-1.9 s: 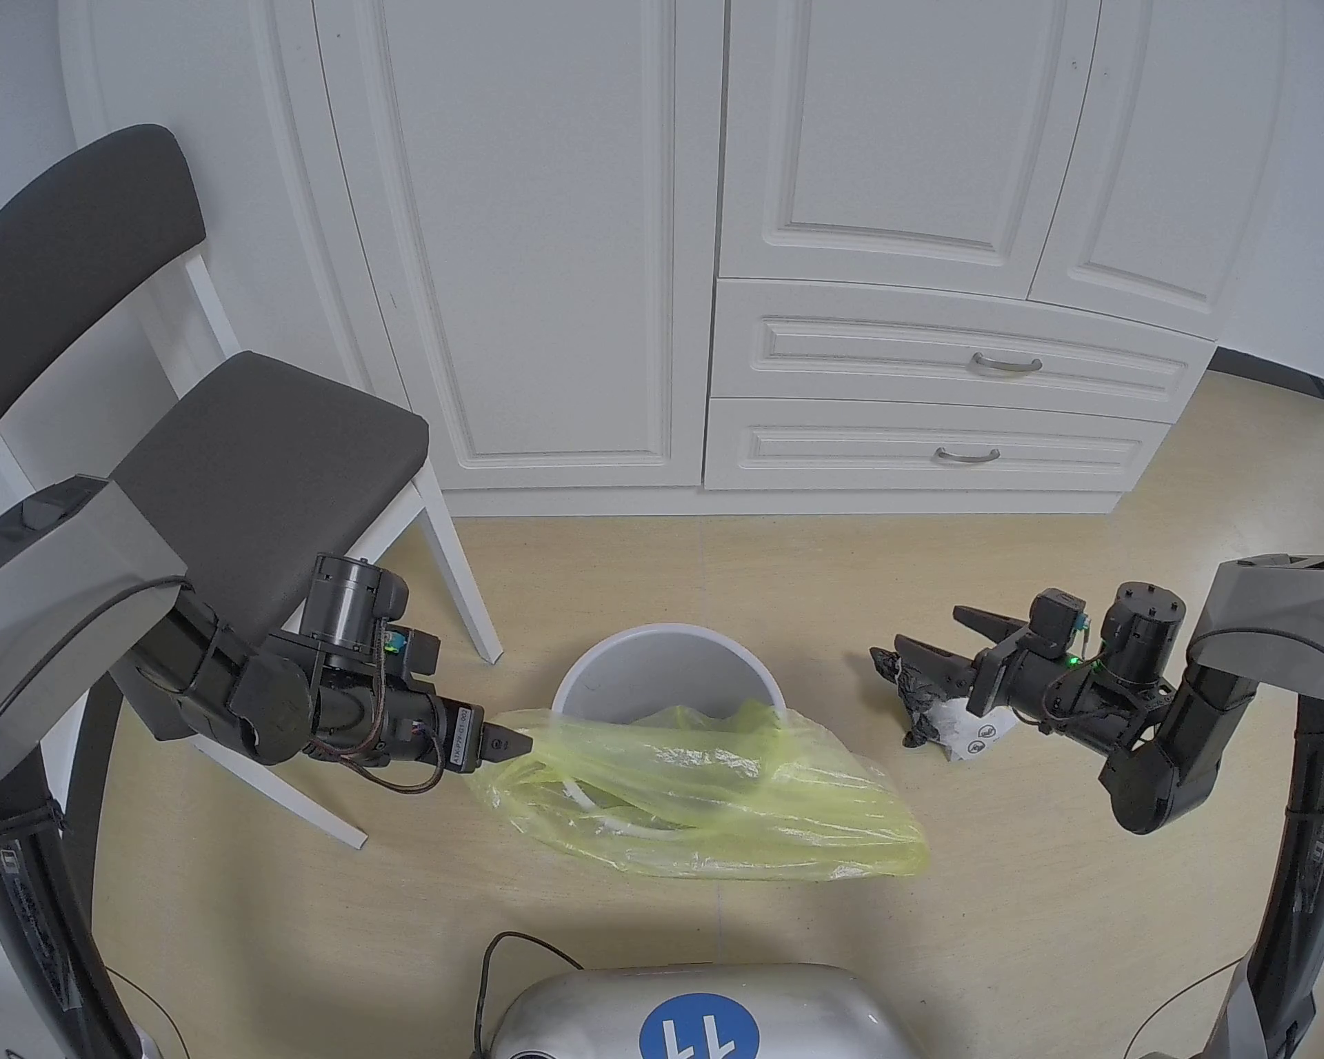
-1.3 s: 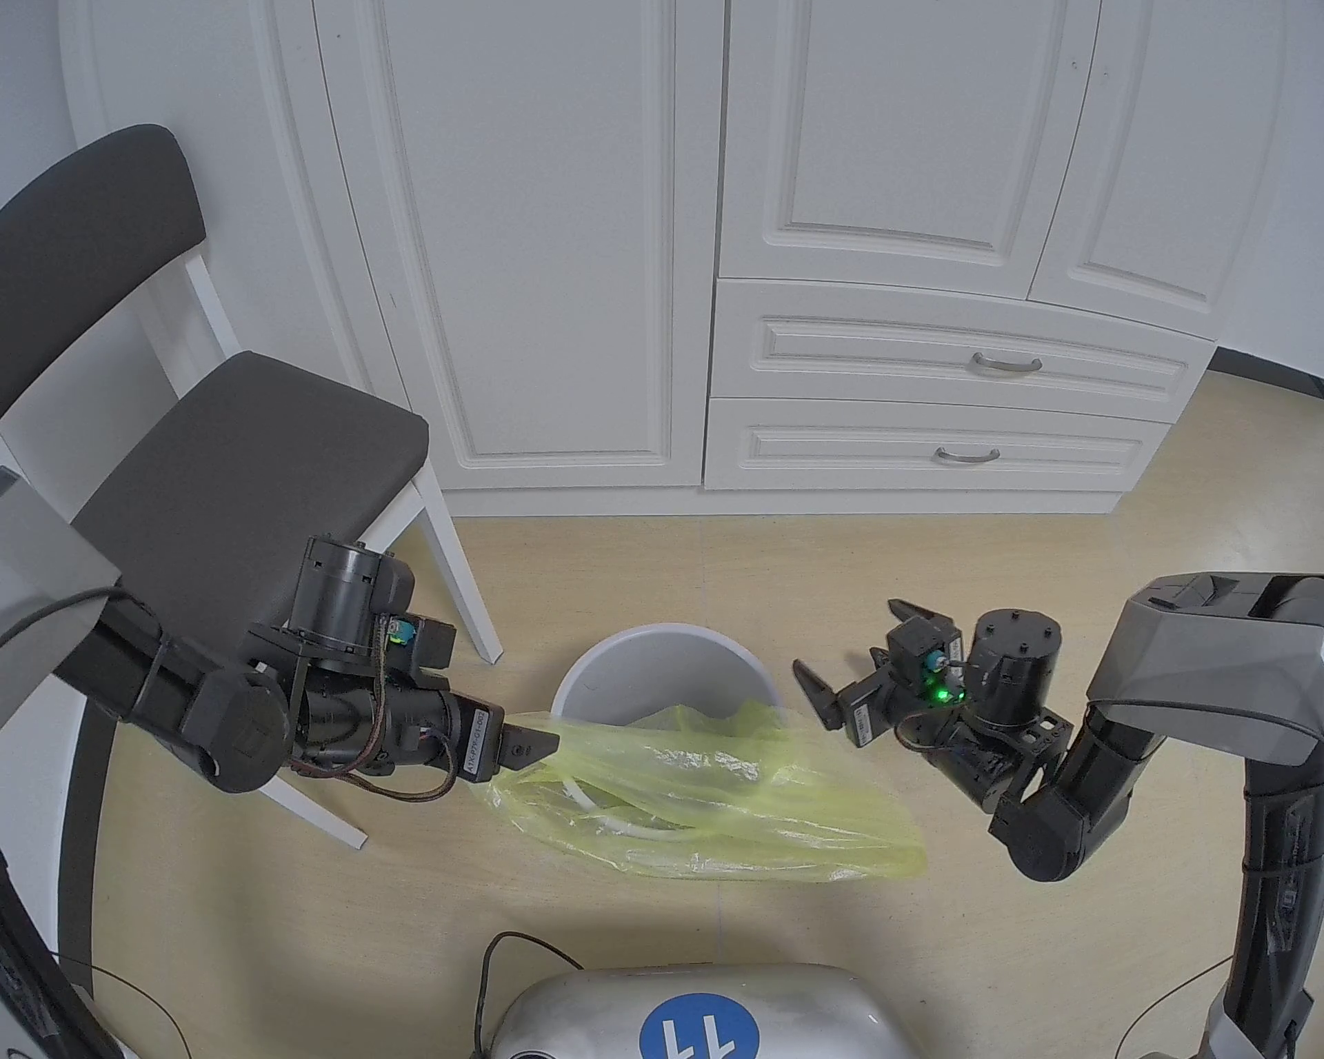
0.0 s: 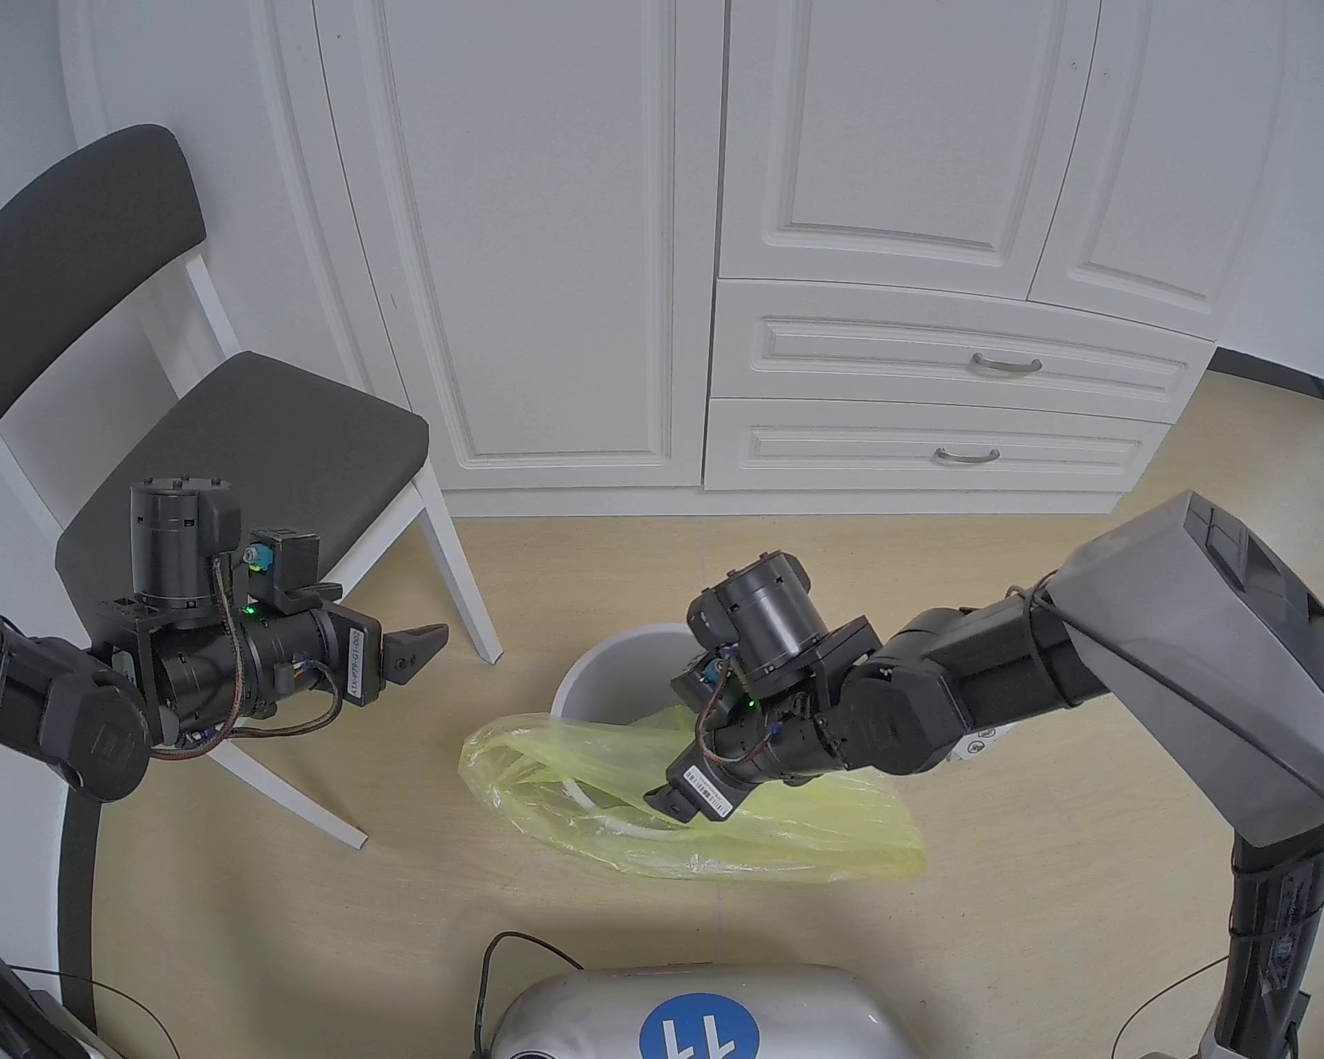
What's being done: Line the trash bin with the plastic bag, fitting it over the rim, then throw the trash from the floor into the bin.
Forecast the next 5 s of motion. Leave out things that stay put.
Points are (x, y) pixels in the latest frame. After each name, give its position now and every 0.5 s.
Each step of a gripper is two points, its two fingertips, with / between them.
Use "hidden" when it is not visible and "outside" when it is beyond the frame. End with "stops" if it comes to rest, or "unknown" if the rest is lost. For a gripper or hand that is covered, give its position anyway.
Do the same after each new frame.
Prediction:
yellow plastic bag: (695, 794) (695, 794) (695, 794) (693, 794) (679, 764) (665, 734) (656, 708) (669, 702) (682, 695) (689, 692) (682, 704)
robot's left gripper: (340, 594)/(441, 631) (343, 601)/(443, 639) (349, 610)/(448, 649) (354, 607)/(453, 646) (360, 616)/(458, 654) (373, 617)/(471, 656) (401, 634)/(500, 675) (493, 670)/(591, 702) (485, 675)/(579, 696) (471, 670)/(563, 682) (474, 661)/(571, 676)
robot's right gripper: (654, 804)/(729, 723) (694, 818)/(758, 738) (689, 854)/(745, 770) (691, 820)/(731, 767) (703, 694)/(706, 691) (683, 592)/(687, 592) (646, 611)/(735, 593) (718, 657)/(807, 624) (793, 638)/(877, 611) (803, 635)/(886, 621) (722, 626)/(822, 590)

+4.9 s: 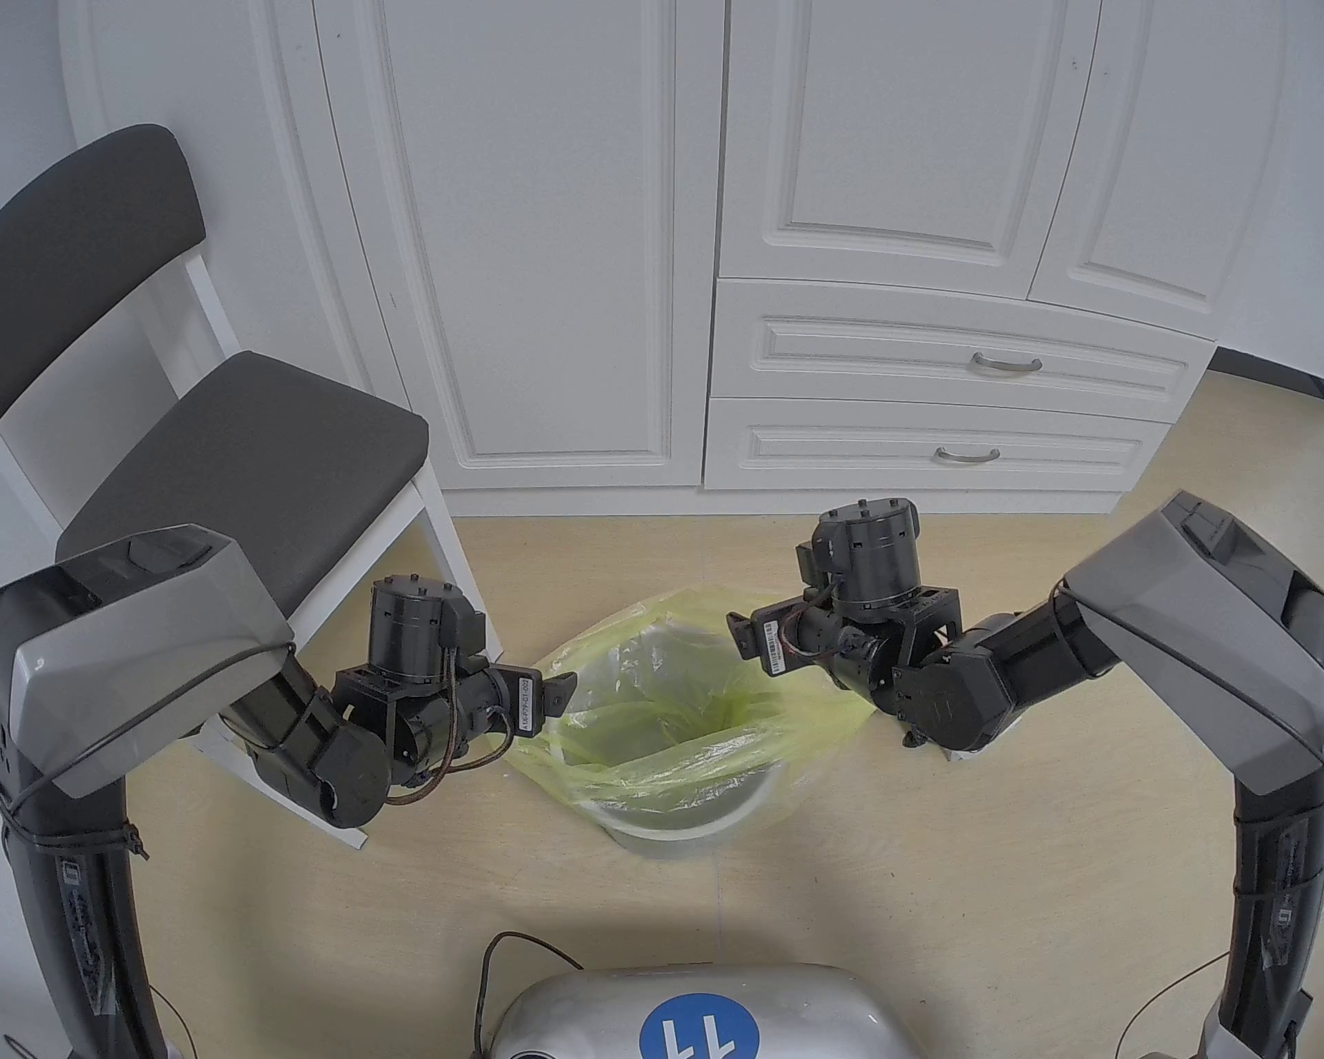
robot's left gripper: (474, 664)/(569, 678) (474, 658)/(571, 672) (471, 658)/(567, 672) (468, 667)/(564, 682) (486, 696)/(574, 712) (482, 708)/(569, 724) (493, 706)/(580, 722) (488, 706)/(575, 720) (476, 681)/(562, 685) (471, 651)/(555, 639) (477, 657)/(558, 643)
robot's right gripper: (740, 622)/(837, 590) (721, 668)/(749, 656) (732, 776)/(736, 774) (741, 886)/(746, 883) (782, 718)/(787, 716) (809, 664)/(813, 663) (822, 658)/(832, 656) (786, 664)/(872, 650) (787, 659)/(867, 657) (779, 626)/(852, 642) (768, 634)/(838, 651)

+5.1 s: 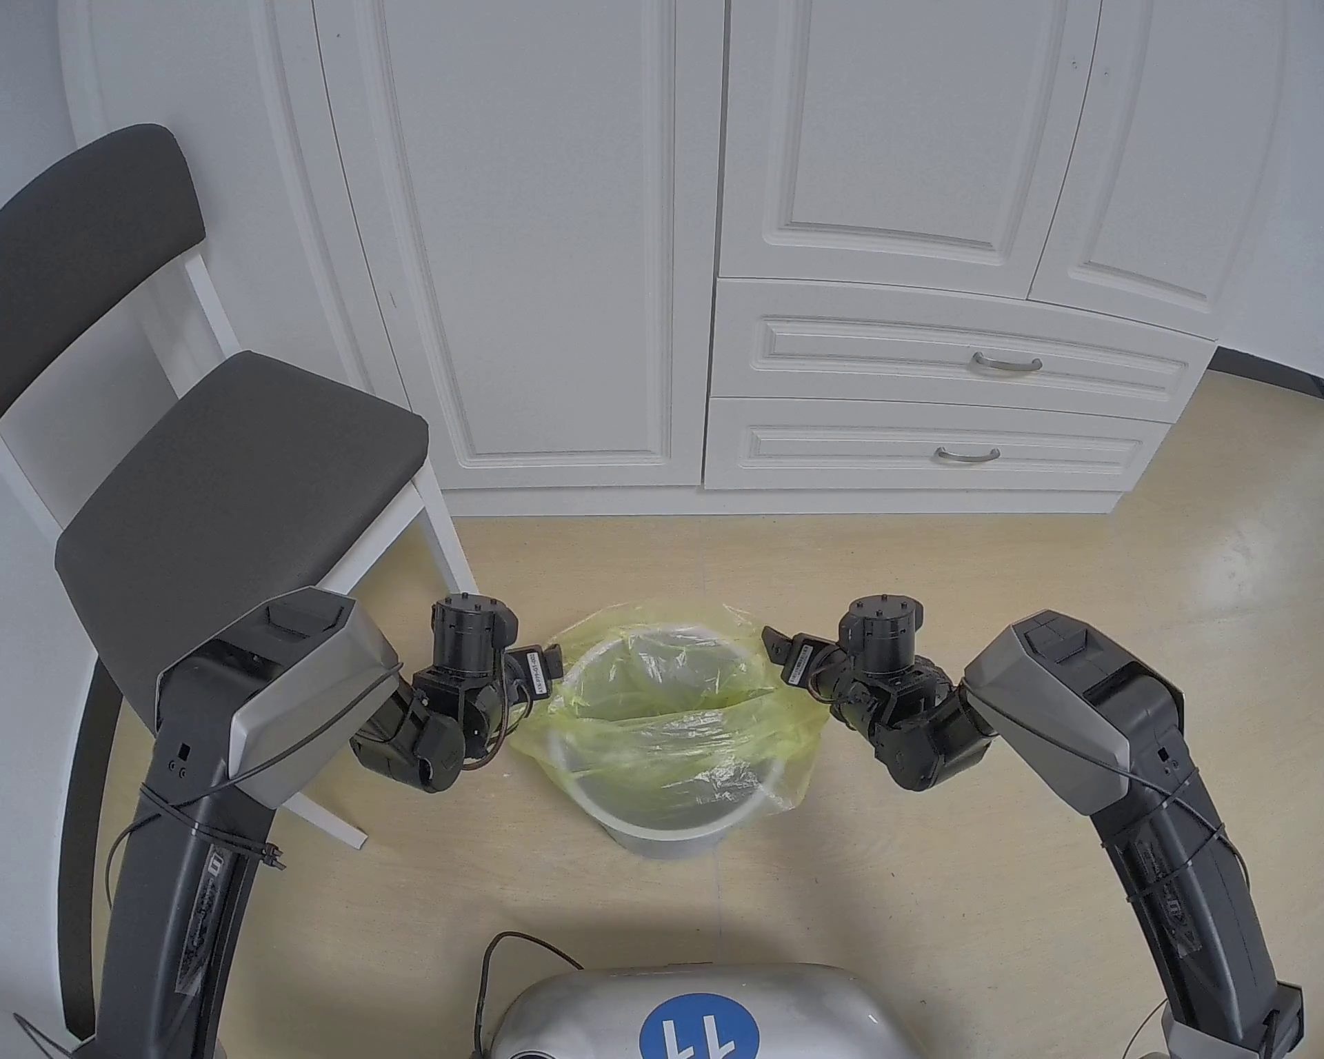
yellow plastic bag: (670, 716) (666, 728) (660, 740) (670, 756) (667, 759) (664, 763) (662, 767) (664, 767) stops
robot's left gripper: (473, 665)/(553, 650) (458, 681)/(541, 670) (454, 675)/(544, 675) (484, 695)/(578, 704) (504, 744)/(591, 784) (482, 778)/(562, 824) (489, 796)/(565, 841) (485, 807)/(560, 849) (455, 768)/(537, 792) (455, 774)/(538, 800) (443, 755)/(529, 787)
robot's right gripper: (769, 637)/(840, 654) (782, 650)/(853, 666) (788, 726)/(871, 710) (750, 840)/(831, 792) (712, 897)/(792, 841) (702, 799)/(792, 758) (742, 843)/(824, 791) (787, 857)/(862, 801) (805, 837)/(882, 793) (843, 813)/(920, 769) (886, 750)/(962, 714)

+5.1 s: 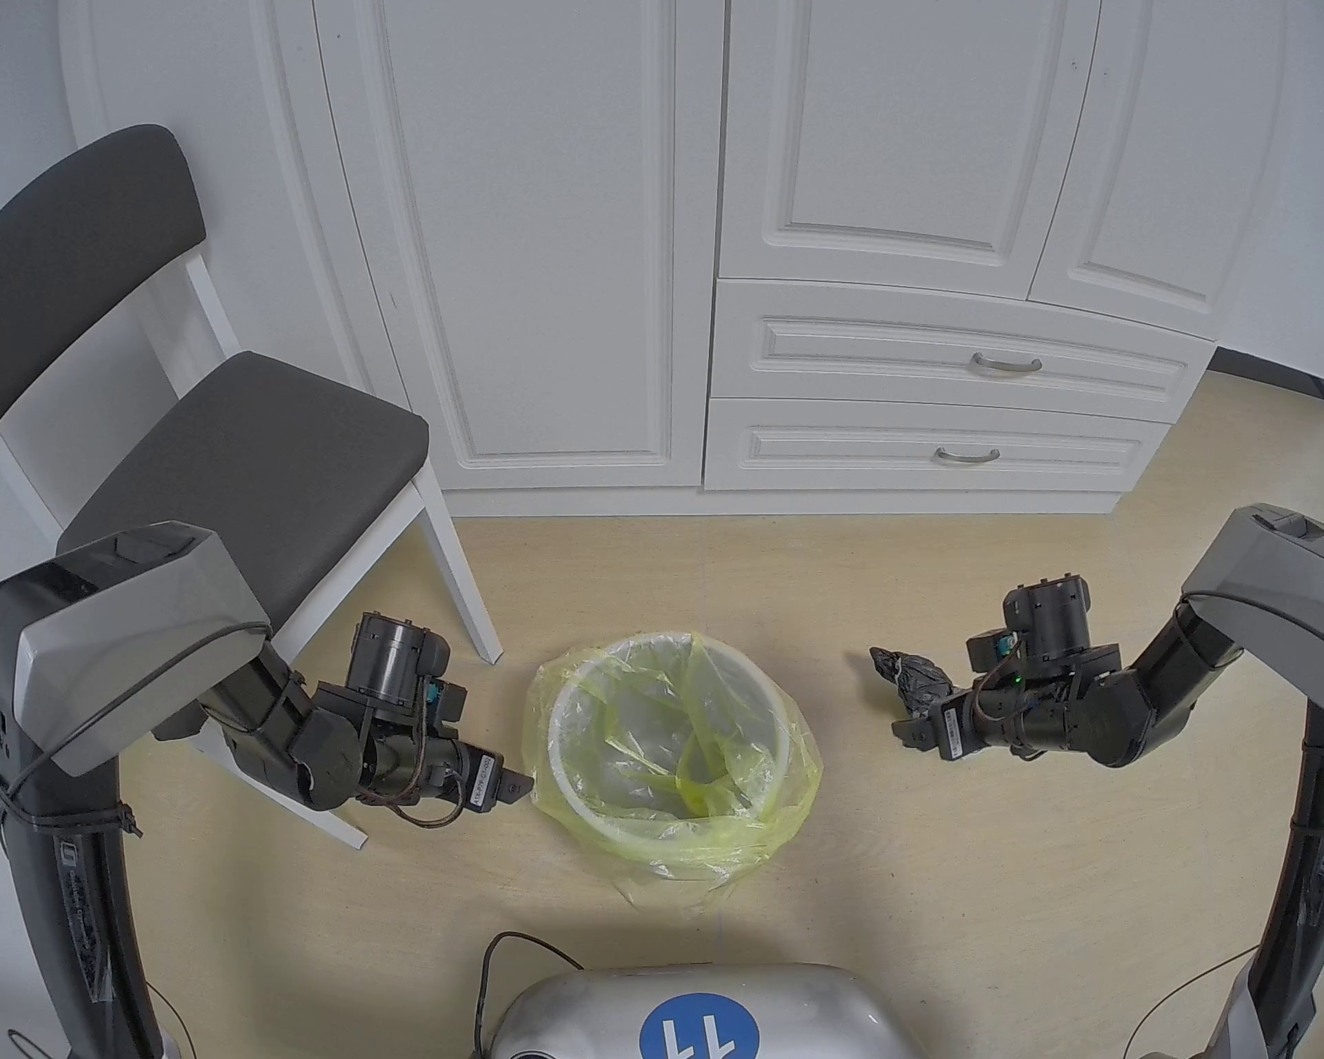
yellow plastic bag: (672, 761) (672, 761) (672, 761) (672, 761) (672, 761) (676, 757) (681, 743) stops
robot's left gripper: (441, 750)/(528, 782) (448, 738)/(536, 768) (520, 755)/(610, 782) (509, 794)/(577, 849) (456, 768)/(523, 814) (469, 727)/(544, 750) (486, 673)/(565, 680) (478, 700)/(559, 704) (462, 710)/(550, 718) (452, 717)/(547, 730) (420, 731)/(524, 751)
robot's right gripper: (898, 732)/(974, 700) (914, 678)/(985, 671) (905, 690)/(969, 697) (915, 698)/(977, 706) (916, 704)/(978, 713) (917, 704)/(978, 713) (916, 702)/(977, 712) (907, 675)/(967, 685) (895, 688)/(955, 692) (923, 703)/(928, 704) (938, 686)/(942, 686)

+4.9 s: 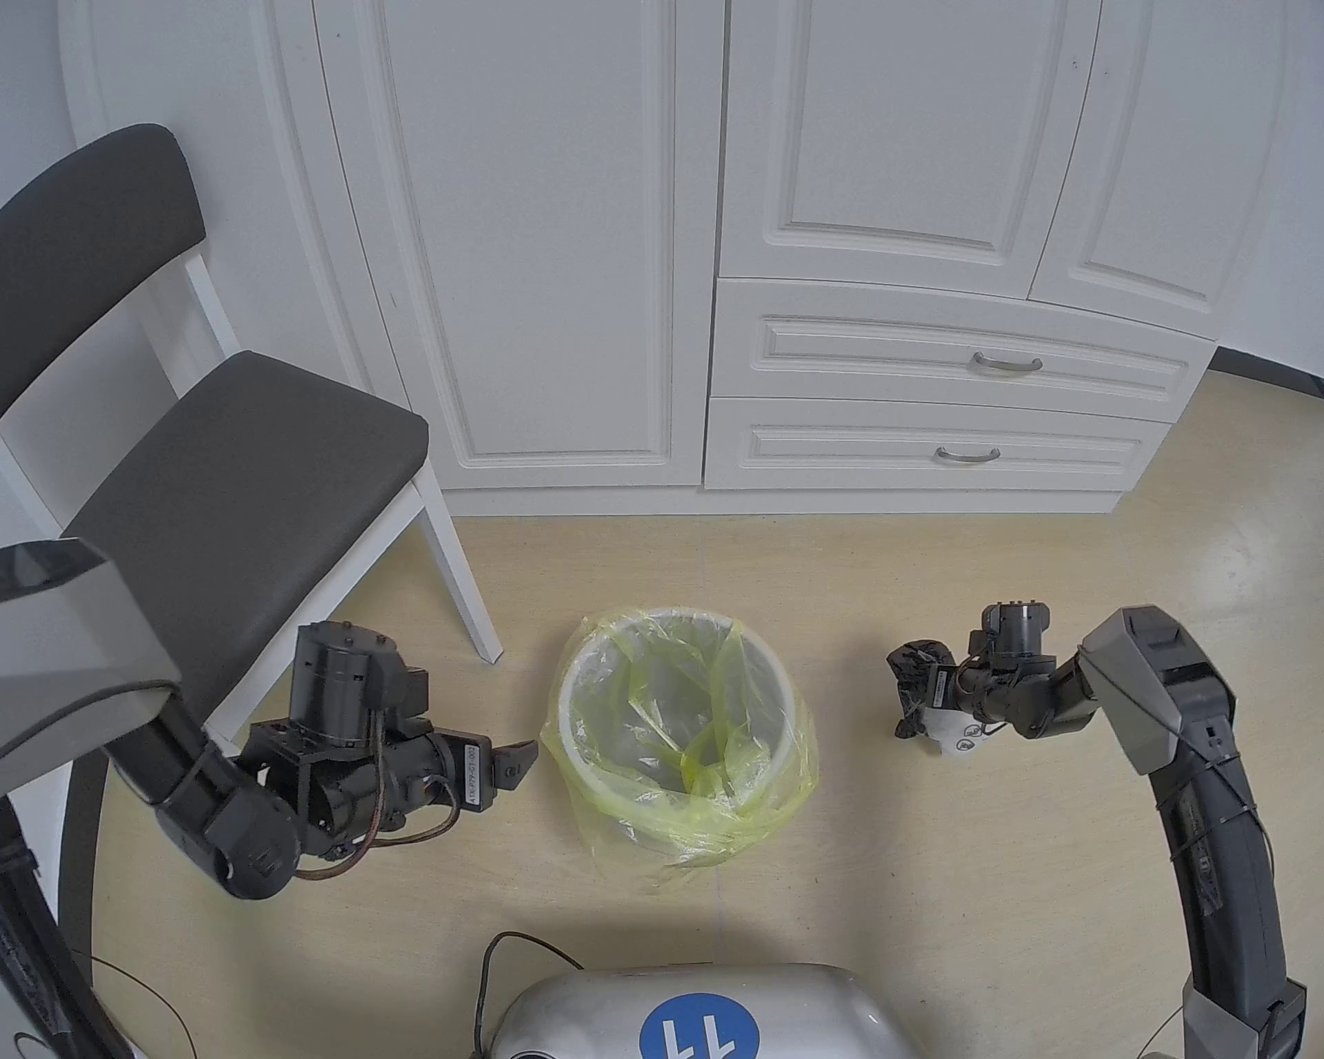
crumpled black and white trash: (941, 697) (964, 645) (909, 544) (792, 565) (663, 646) (661, 669) (676, 679) (644, 694) (654, 716) stops
robot's left gripper: (431, 730)/(532, 748) (367, 708)/(479, 735) (240, 641)/(350, 672) (148, 573)/(255, 611) (141, 567)/(246, 613) (147, 571)/(253, 617) (148, 572)/(254, 618) (162, 589)/(270, 640) (160, 590)/(268, 641) (172, 606)/(282, 667) (191, 629)/(304, 703)
robot's right gripper: (935, 687)/(938, 688) (960, 635)/(964, 635) (925, 507)/(929, 508) (759, 536)/(764, 538) (651, 633)/(655, 635) (651, 678)/(655, 679) (672, 670)/(675, 672) (651, 682)/(655, 683) (624, 677)/(694, 699) (631, 667)/(708, 684) (693, 778)/(784, 758)

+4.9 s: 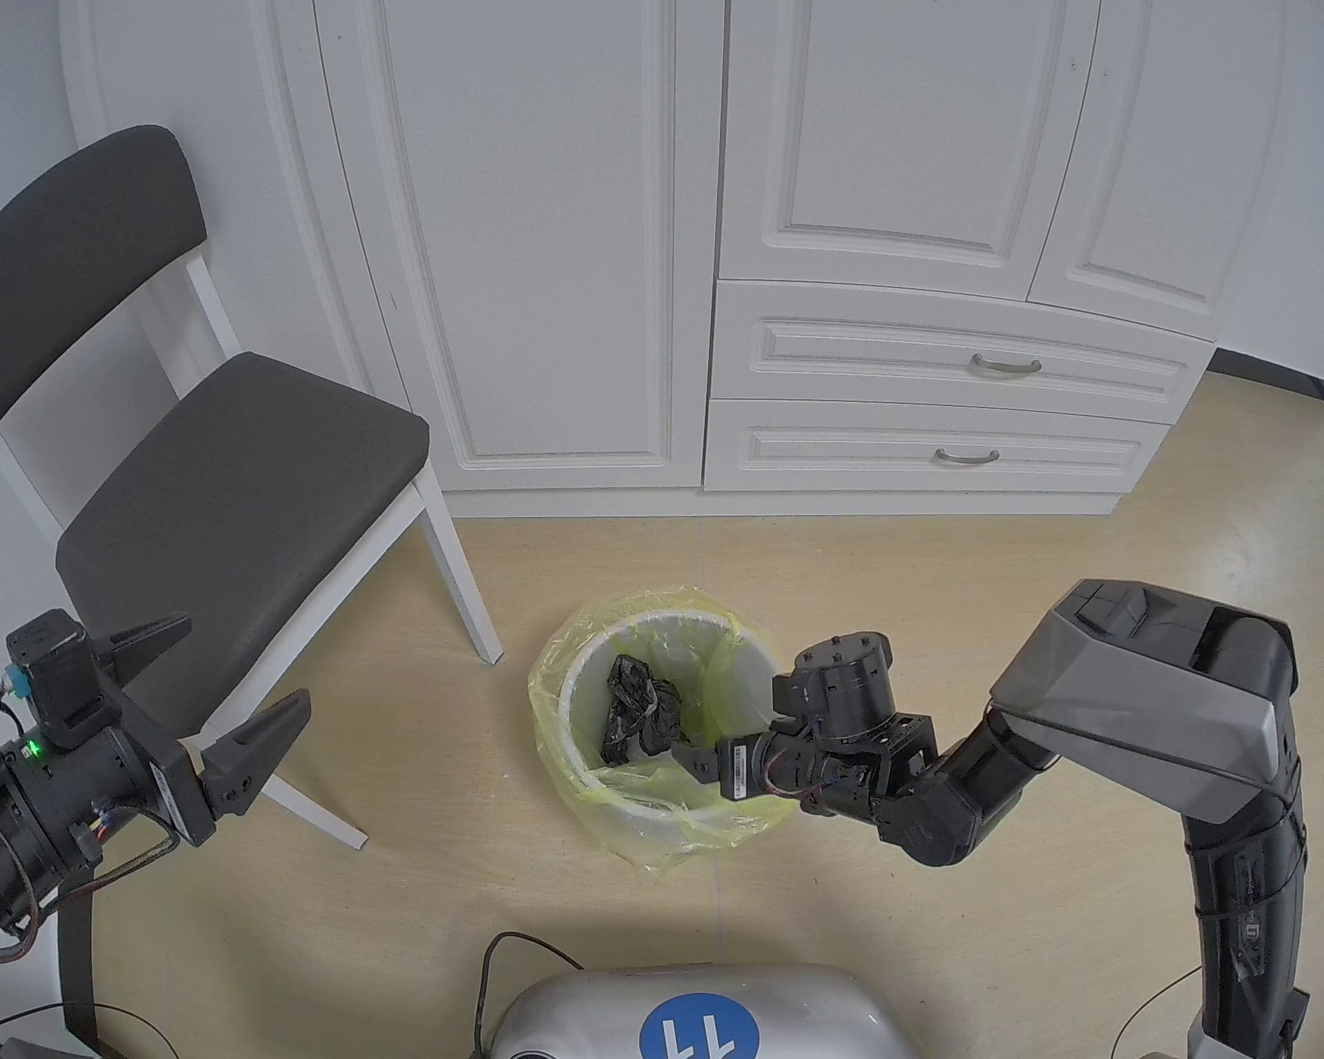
robot's left gripper: (188, 626)/(302, 699) (201, 642)/(315, 718) (204, 645)/(318, 721) (210, 650)/(323, 723) (218, 657)/(331, 730) (218, 658)/(332, 726) (227, 664)/(340, 729) (246, 683)/(358, 741) (253, 693)/(364, 750) (263, 689)/(374, 736) (263, 683)/(373, 726)
robot's right gripper: (679, 750)/(768, 733) (721, 828)/(812, 791) (756, 828)/(842, 795) (787, 823)/(871, 793) (781, 826)/(872, 784) (819, 755)/(918, 724) (1034, 703)/(1122, 703) (1092, 687)/(1171, 698) (1067, 659)/(1147, 673) (955, 631)/(1050, 643) (824, 648)/(916, 651)

